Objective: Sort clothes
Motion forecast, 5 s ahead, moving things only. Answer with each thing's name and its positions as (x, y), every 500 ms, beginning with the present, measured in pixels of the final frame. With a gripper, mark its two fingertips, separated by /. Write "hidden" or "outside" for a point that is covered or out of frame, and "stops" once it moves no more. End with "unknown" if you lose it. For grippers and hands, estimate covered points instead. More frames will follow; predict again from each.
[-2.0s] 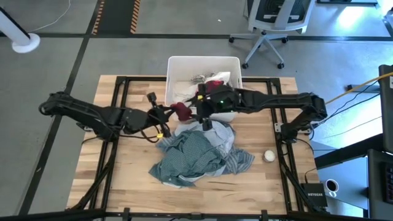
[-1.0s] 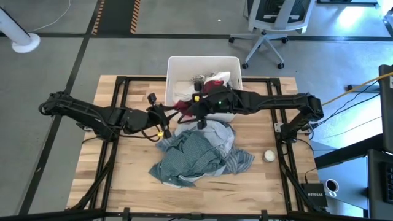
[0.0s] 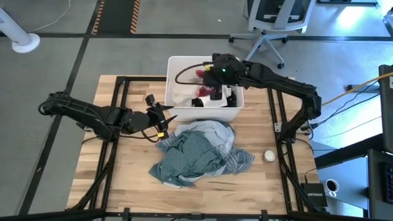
maroon sock: (201, 75) (196, 78) (190, 81) (185, 85) stops
robot's right gripper: (203, 78)/(203, 76) (206, 84)/(206, 75) (208, 96)/(206, 83) (217, 136)/(213, 125) (216, 161)/(212, 150) stops

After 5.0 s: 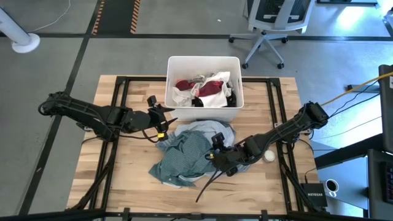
green checked shirt: (187, 158) (187, 158) (187, 158) (187, 158) (187, 158) (186, 158) (185, 157) (186, 155) (190, 149) (195, 138) (199, 127)
robot's right gripper: (215, 160)/(210, 149) (215, 160)/(210, 149) (214, 160)/(210, 149) (214, 160)/(210, 149) (210, 162)/(205, 151) (209, 161)/(203, 152) (206, 148)/(205, 147) (207, 144)/(207, 143) (208, 120)/(208, 120) (223, 50)/(223, 49) (217, 58)/(217, 56)

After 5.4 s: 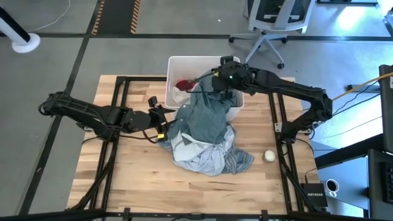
green checked shirt: (203, 118) (203, 116) (203, 115) (203, 115) (202, 113) (201, 110) (203, 99) (219, 72) (214, 64) (217, 53) (215, 63)
robot's right gripper: (214, 79)/(214, 71) (224, 107)/(220, 95) (232, 126)/(225, 121) (220, 129)/(213, 127) (213, 122)/(208, 119) (207, 110)/(206, 110) (219, 69)/(219, 69) (238, 23)/(239, 23) (232, 9)/(233, 9) outside (220, 16)/(220, 16)

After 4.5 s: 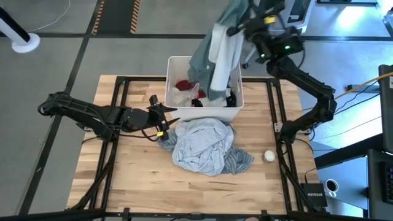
green checked shirt: (217, 53) (215, 63) (212, 73) (206, 77) (202, 80) stops
light blue shirt: (203, 147) (203, 147) (203, 147) (203, 147) (203, 147) (203, 147) (203, 147) (203, 147) (200, 144) (198, 141) (198, 136)
robot's left gripper: (177, 110)/(180, 118) (177, 110)/(180, 118) (176, 111)/(178, 119) (175, 114)/(177, 121) (171, 116)/(172, 123) (167, 123)/(168, 130) (168, 129)/(169, 136) (170, 132)/(171, 139) (178, 128)/(178, 135) (183, 118)/(184, 127) (181, 120)/(182, 128)
robot's right gripper: outside (220, 16)/(220, 16) (206, 48)/(207, 44) (216, 62)/(218, 48) (225, 109)/(220, 96) (233, 148)/(228, 137) (228, 155)/(223, 146) (218, 151)/(213, 142) (209, 143)/(207, 138) (206, 135)/(205, 134) (205, 122)/(205, 122)

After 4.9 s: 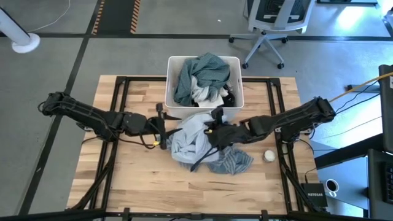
light blue shirt: (198, 138) (198, 132) (201, 113) (205, 82) (207, 51) (204, 70) (205, 81) (206, 84) stops
robot's left gripper: (181, 120)/(182, 128) (182, 122)/(182, 131) (178, 120)/(178, 129) (174, 119)/(175, 127) (174, 119)/(175, 127) (174, 119)/(174, 127) (174, 119)/(174, 127) (174, 119)/(174, 127) (173, 120)/(173, 129) stops
robot's right gripper: (204, 125)/(204, 124) (208, 116)/(208, 116) (208, 104)/(209, 103) (217, 53)/(217, 52) (233, 4)/(234, 3) (208, 41)/(209, 40) (213, 63)/(213, 62) (220, 74)/(220, 70) (218, 77)/(218, 66) (216, 106)/(213, 95) (224, 143)/(218, 135)

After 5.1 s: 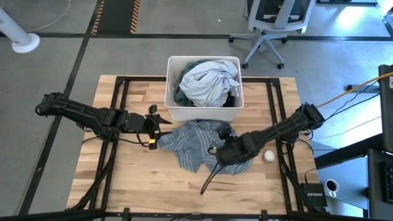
robot's left gripper: (172, 124)/(172, 131) (171, 128)/(171, 136) (170, 133)/(170, 140) (170, 135)/(170, 141) (171, 135)/(171, 142) (171, 137)/(171, 144) (172, 137)/(172, 144) (172, 138)/(171, 144) (172, 138)/(171, 145) (172, 138)/(172, 145) (175, 140)/(175, 146)
robot's right gripper: (226, 144)/(221, 135) (226, 148)/(222, 140) (224, 152)/(220, 144) (223, 152)/(218, 144) (223, 153)/(217, 146) (220, 153)/(214, 147) (221, 152)/(214, 147) (220, 151)/(213, 147) (218, 151)/(211, 146) (218, 151)/(211, 146) (213, 145)/(207, 141)

